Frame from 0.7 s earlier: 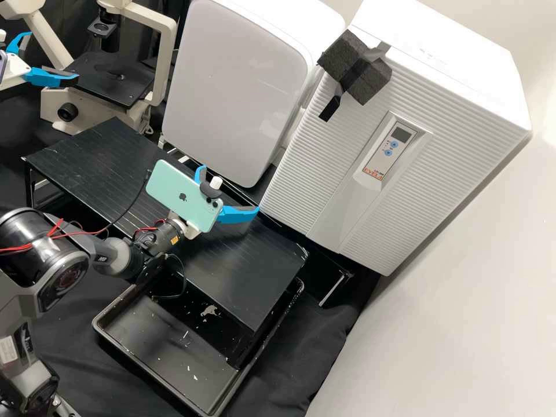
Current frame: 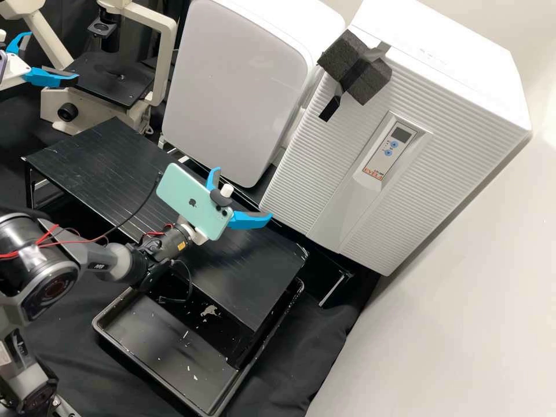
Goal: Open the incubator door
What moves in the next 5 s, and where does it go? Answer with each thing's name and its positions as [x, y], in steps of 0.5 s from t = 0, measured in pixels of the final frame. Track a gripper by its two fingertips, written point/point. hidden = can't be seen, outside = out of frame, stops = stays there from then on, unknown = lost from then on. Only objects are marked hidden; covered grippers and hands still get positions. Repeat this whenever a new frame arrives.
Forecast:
right gripper: [220, 168]/[272, 215] [245, 150]/[295, 203] [270, 132]/[318, 192] [295, 114]/[341, 181] [286, 104]/[328, 169] [295, 129]/[332, 189] [295, 129]/[334, 189] [295, 130]/[331, 183] [295, 130]/[326, 175] [294, 131]/[321, 166] [294, 133]/[313, 159]

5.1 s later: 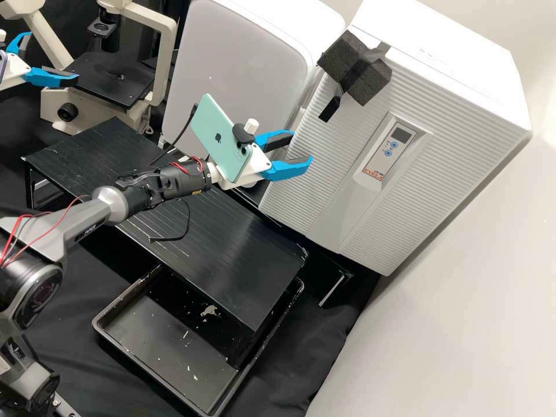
white ribbed incubator door: [381, 160] [381, 164] [381, 173] [382, 181] [381, 183] [381, 182] [388, 196] [401, 218] [410, 232] stops
right gripper: [294, 133]/[312, 158] [290, 141]/[304, 161] [288, 165]/[298, 182] [287, 189]/[292, 203] [270, 186]/[281, 206] [246, 151]/[271, 177] [249, 151]/[281, 188] [270, 180]/[302, 236] [281, 200]/[311, 266] [277, 202]/[307, 267] [293, 221]/[316, 284]

